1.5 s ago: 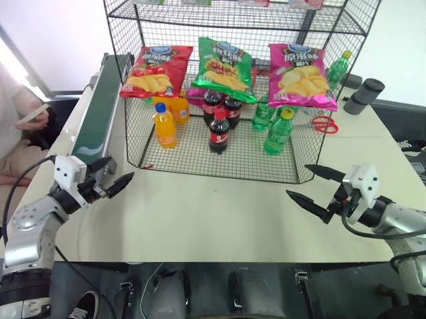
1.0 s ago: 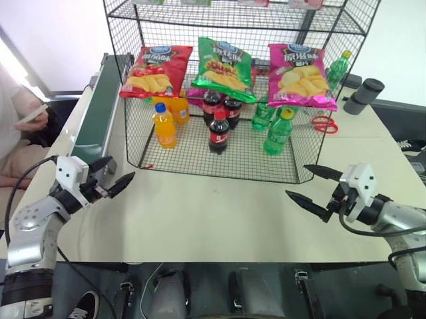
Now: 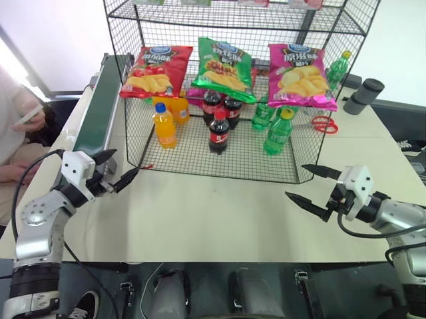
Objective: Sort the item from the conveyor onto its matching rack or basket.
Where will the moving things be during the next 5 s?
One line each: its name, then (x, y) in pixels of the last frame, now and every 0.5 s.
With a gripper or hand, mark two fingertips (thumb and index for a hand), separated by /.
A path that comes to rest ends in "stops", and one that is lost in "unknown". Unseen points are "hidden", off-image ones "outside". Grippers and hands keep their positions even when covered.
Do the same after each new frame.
green chip bag: (224, 69) (225, 73) (225, 76) (159, 80) (44, 72) (75, 12) (104, 56) (108, 66) (104, 71) (99, 81) (96, 89)
left gripper: (117, 150)/(140, 167) (117, 150)/(140, 167) (116, 150)/(139, 167) (119, 150)/(142, 168) (127, 154)/(148, 171) (130, 160)/(148, 177) (129, 160)/(147, 177) (125, 154)/(145, 172) (122, 157)/(142, 174) (101, 159)/(127, 177) (73, 166)/(101, 187)
right gripper: (302, 165)/(285, 192) (302, 164)/(285, 190) (302, 163)/(284, 189) (301, 162)/(284, 188) (300, 161)/(282, 187) (291, 161)/(275, 187) (290, 160)/(274, 186) (290, 159)/(273, 185) (286, 154)/(270, 182) (263, 152)/(250, 182) (234, 158)/(226, 190)
hand on the left: (32, 163)/(40, 168) (99, 117)/(110, 118) (166, 71)/(180, 67) (149, 55)/(151, 44) (34, 40)/(43, 32) (80, 19)/(85, 24) (111, 47)/(118, 53) (112, 58)/(120, 62) (29, 164)/(32, 170) (39, 152)/(44, 159) (41, 145)/(49, 148)
hand on the right: (39, 108)/(44, 115) (42, 111)/(48, 116) (45, 114)/(53, 118) (44, 116)/(52, 120) (35, 115)/(43, 120) (44, 111)/(51, 118) (42, 115)/(49, 120) (44, 118)/(51, 124) (48, 104)/(56, 114) (44, 105)/(50, 114) (44, 105)/(51, 114)

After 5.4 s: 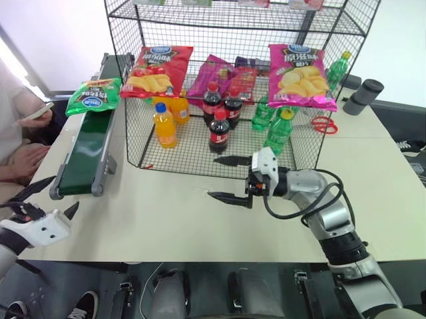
green chip bag: (94, 96) (89, 108) (85, 119) (81, 132) (76, 145) (72, 161) (69, 166) (87, 170) (112, 172) (147, 171) (179, 170)
left gripper: (56, 175)/(79, 201) (49, 169)/(70, 196) (51, 174)/(72, 198) (49, 170)/(71, 194) (51, 165)/(73, 191) (56, 165)/(74, 191) (68, 176)/(71, 184) (80, 178)/(83, 180) (98, 178)/(103, 175) (126, 175)/(130, 172) (151, 172)/(155, 168)
right gripper: (213, 160)/(207, 193) (216, 168)/(213, 201) (206, 164)/(201, 199) (203, 162)/(196, 196) (202, 161)/(195, 195) (203, 161)/(196, 195) (204, 162)/(198, 195) (218, 165)/(212, 196) (233, 173)/(229, 200) (235, 179)/(236, 202) (236, 182)/(241, 203)

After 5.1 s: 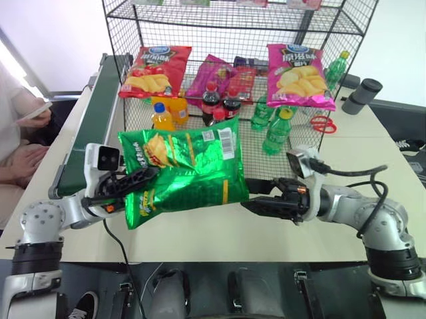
green chip bag: (184, 170) (189, 172) (195, 174) (204, 168) (214, 141) (216, 91) (240, 78) (236, 76) (233, 73) (230, 70) (228, 71)
left gripper: (156, 172)/(160, 169) (161, 174)/(165, 171) (165, 176)/(170, 174) (155, 172)/(158, 174) (150, 161)/(155, 172) (150, 145)/(166, 160) (156, 138)/(180, 155) (159, 138)/(184, 154) (163, 137)/(188, 153) (167, 138)/(192, 154) (169, 137)/(194, 154)
right gripper: (236, 183)/(240, 203) (234, 188)/(235, 202) (232, 194)/(231, 200) (239, 187)/(237, 191) (254, 149)/(252, 159) (264, 89)/(259, 102) (264, 72)/(260, 78) (259, 69)/(256, 74) (254, 65)/(251, 70) (251, 62)/(247, 69) (255, 65)/(246, 79)

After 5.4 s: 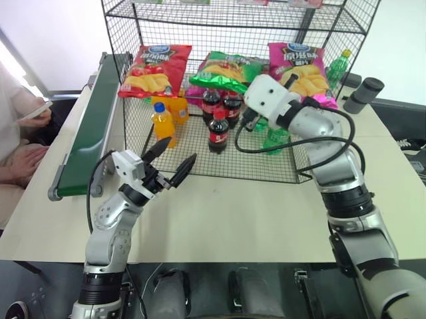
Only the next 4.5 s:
left gripper: (171, 137)/(196, 154) (172, 136)/(197, 153) (172, 136)/(197, 152) (173, 136)/(198, 153) (175, 136)/(200, 154) (176, 136)/(201, 154) stops
right gripper: (258, 68)/(245, 88) (249, 76)/(234, 97) (247, 71)/(234, 100) (242, 77)/(234, 94) (238, 82)/(235, 88) (234, 82)/(232, 88) (231, 82)/(229, 88) (237, 72)/(224, 100) (255, 84)/(244, 110) (286, 94)/(270, 122)

